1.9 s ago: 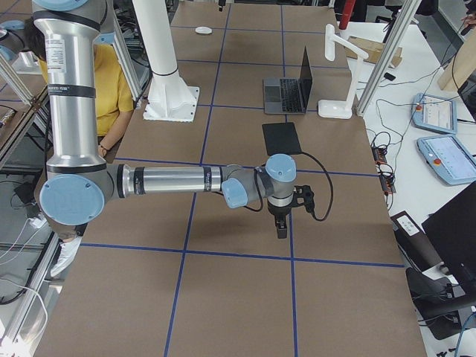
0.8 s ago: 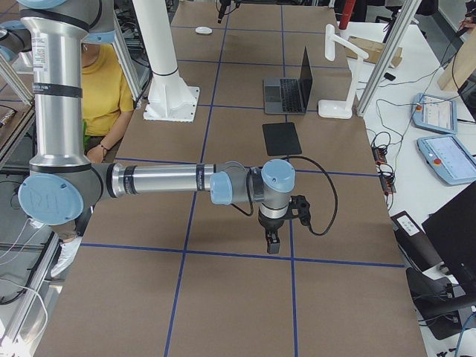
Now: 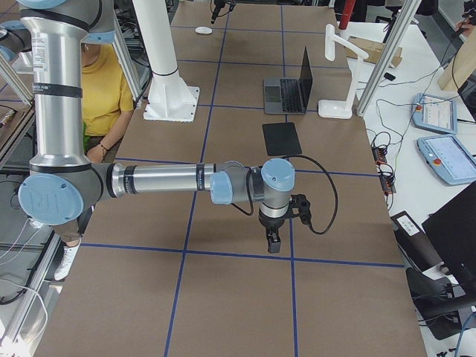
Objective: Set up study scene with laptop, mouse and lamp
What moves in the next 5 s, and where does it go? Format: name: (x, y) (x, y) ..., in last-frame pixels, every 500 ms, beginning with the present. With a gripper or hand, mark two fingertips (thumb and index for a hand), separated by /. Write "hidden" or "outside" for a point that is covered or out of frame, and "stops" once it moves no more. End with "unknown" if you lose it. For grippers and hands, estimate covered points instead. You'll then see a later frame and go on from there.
robot's left gripper: (215, 19)/(211, 26) (212, 21)/(209, 27) (207, 25)/(204, 31) (205, 26)/(202, 33) (204, 27)/(201, 34) (204, 29)/(200, 35) (203, 30)/(199, 35) (202, 30)/(199, 35) (202, 31)/(199, 35) stops

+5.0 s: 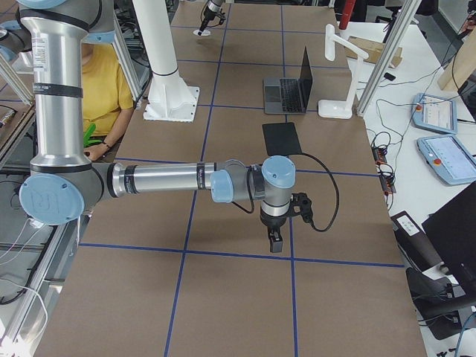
white computer mouse: (202, 33) (206, 41) (210, 50) (220, 63) (235, 80) (249, 97) (259, 108) (268, 119) (276, 127) stops
person's hand: (83, 150)/(83, 158) (84, 152)/(84, 159) (85, 153)/(86, 161) (86, 154)/(87, 162) (88, 155)/(89, 163) (89, 156)/(91, 164) stops
robot's left gripper: (200, 34)/(198, 37) (200, 39)/(199, 43) (205, 48)/(204, 52) (217, 62)/(217, 67) (232, 78)/(232, 84) (249, 100)/(250, 107) (264, 112)/(266, 120) (274, 119)/(277, 126) (276, 118)/(279, 127) (272, 104)/(275, 113) (274, 68)/(274, 75)

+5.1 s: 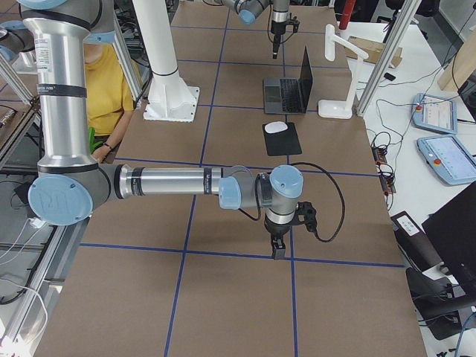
robot's left gripper: (275, 56)/(274, 63) (277, 18)/(272, 24) outside/(261, 3) outside outside outside stops
robot's right gripper: (271, 232)/(276, 256) (270, 233)/(274, 257) (270, 231)/(275, 256) (272, 229)/(277, 254) (273, 228)/(277, 253) (273, 227)/(278, 251) (273, 220)/(278, 245) stops

